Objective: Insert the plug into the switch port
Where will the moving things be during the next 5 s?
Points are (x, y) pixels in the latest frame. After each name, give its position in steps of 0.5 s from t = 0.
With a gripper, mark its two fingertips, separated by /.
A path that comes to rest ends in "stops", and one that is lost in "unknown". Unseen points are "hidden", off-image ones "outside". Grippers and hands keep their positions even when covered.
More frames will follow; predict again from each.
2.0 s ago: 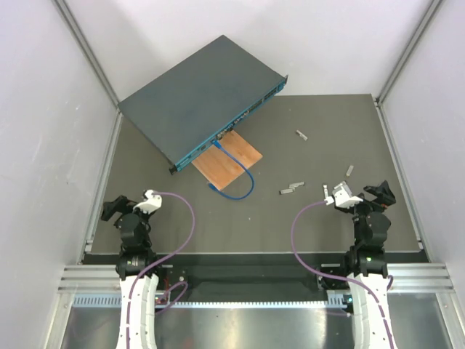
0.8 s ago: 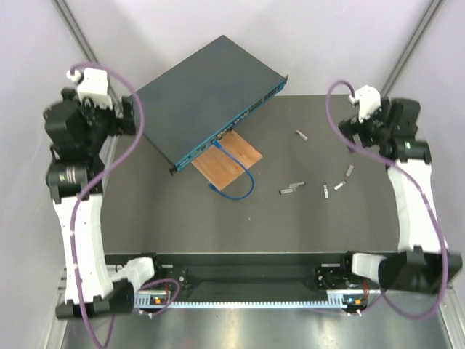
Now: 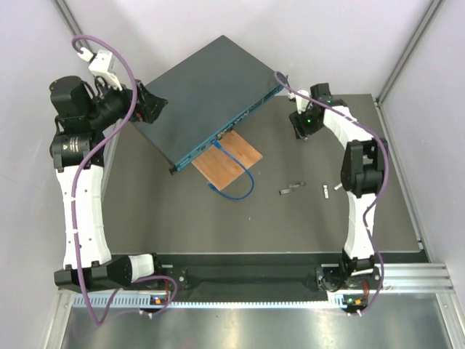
small silver transceiver plug: (302, 135) (302, 135) (303, 131) (309, 109) (318, 101) (299, 105) (294, 106) (292, 109) (289, 129) (285, 164) (287, 198)
robot's left gripper: (142, 94)/(166, 99) (145, 96)/(168, 100) (146, 92)/(168, 96) (151, 91)/(172, 93) (220, 98)/(234, 108) (281, 113)/(287, 118) (287, 111)/(291, 113) (294, 114)/(295, 115) (291, 132)/(292, 132) (282, 171)/(282, 171) (282, 208)/(282, 208)
robot's right gripper: (298, 138)/(308, 132) (297, 137)/(306, 133) (303, 138)/(303, 138) (312, 112)/(313, 112) (331, 90)/(331, 90) (295, 103)/(295, 103) (294, 104)/(294, 104) (291, 107)/(291, 107) (304, 108)/(307, 104) (316, 155)/(325, 120) (300, 199)/(293, 180)

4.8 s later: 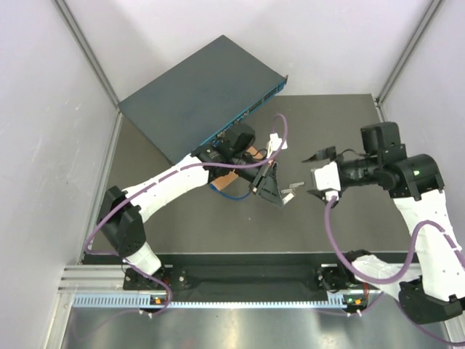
small silver transceiver plug: (288, 198) (286, 200) (285, 201) (284, 202) (282, 199) hidden (262, 135) (262, 135) (253, 159) (248, 172) (246, 176)
robot's left gripper: (283, 205)/(283, 205) (281, 209)/(282, 209) (281, 210)/(281, 210) (281, 210)/(281, 210) (274, 189)/(279, 192) (234, 105)/(245, 107) (193, 99)/(213, 103) (201, 106)/(219, 112) (227, 128)/(233, 149) (240, 163)/(238, 181) (244, 170)/(241, 183)
robot's right gripper: (307, 190)/(302, 163) (293, 209)/(286, 195) (291, 201)/(286, 192) (287, 200)/(286, 197) (287, 198)/(287, 197) (282, 174)/(282, 173) (270, 140)/(271, 139) (271, 137)/(272, 136) (258, 168)/(258, 167) (254, 179)/(254, 178) (253, 184)/(253, 183)

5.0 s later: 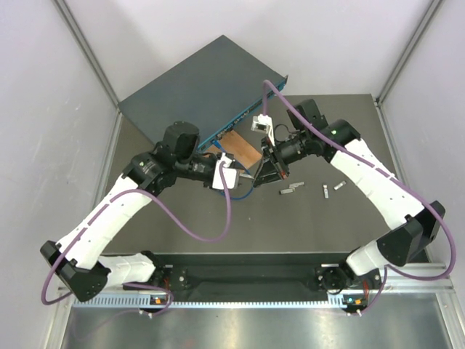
small silver transceiver plug: (246, 177) (251, 177) (256, 178) (267, 179) (268, 175) (267, 174) (267, 174) hidden hidden hidden hidden
robot's left gripper: (244, 170)/(242, 183) (247, 178)/(247, 178) (252, 183)/(252, 184) (265, 186)/(265, 186) (267, 180)/(267, 180) (266, 181)/(267, 181) (266, 180)/(266, 180) (243, 144)/(249, 145) (194, 105)/(212, 105) (191, 110)/(202, 111) (192, 111)/(203, 112)
robot's right gripper: (253, 184)/(253, 183) (251, 188)/(252, 180) (279, 169)/(290, 140) (279, 180)/(280, 150) (271, 180)/(270, 166) (271, 175)/(270, 168) (267, 172)/(267, 169) (266, 167)/(267, 164) (256, 150)/(258, 148) (250, 145)/(252, 143) (246, 140)/(248, 139)

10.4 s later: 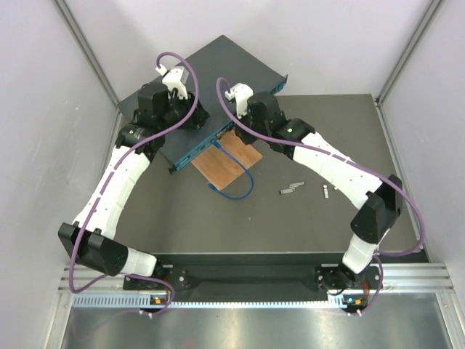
robot's left gripper: (198, 114)/(209, 115) (198, 114)/(209, 115) (199, 114)/(210, 114) (199, 114)/(210, 114) (199, 113)/(210, 114) (199, 113)/(210, 114) (199, 113)/(210, 113) (199, 113)/(211, 113) (195, 109)/(214, 110) (215, 114)/(228, 122) (217, 116)/(229, 124)
robot's right gripper: (236, 132)/(238, 130) (233, 130)/(237, 128) (240, 132)/(253, 120) (247, 134)/(249, 132) (241, 128)/(242, 127) (238, 126)/(240, 125) (236, 125)/(237, 125) (238, 126)/(245, 124) (283, 157)/(299, 140) (300, 189)/(303, 176) (300, 188)/(302, 179)

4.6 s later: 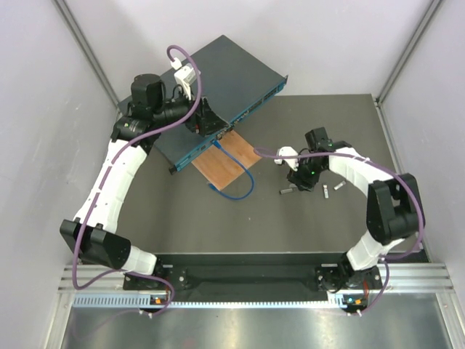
small silver transceiver plug: (296, 185) (296, 185) hidden (288, 142) (286, 147) (280, 157) (277, 162) (269, 176) (261, 193) (260, 198) (259, 198)
robot's left gripper: (216, 115)/(228, 123) (217, 116)/(229, 124) (219, 114)/(230, 120) (242, 124)/(253, 128) (269, 160)/(274, 159) (275, 164)/(276, 163) (275, 166)/(275, 166) (261, 183)/(261, 183) (252, 200)/(252, 200) stops
robot's right gripper: (300, 189)/(303, 177) (300, 187)/(302, 179) (306, 179)/(306, 179) (310, 132)/(310, 132) (288, 151)/(288, 151) (286, 154)/(286, 153) (282, 165)/(288, 147) (286, 197)/(288, 167) (274, 210)/(272, 177) (266, 202)/(265, 187) (263, 199)/(263, 193)

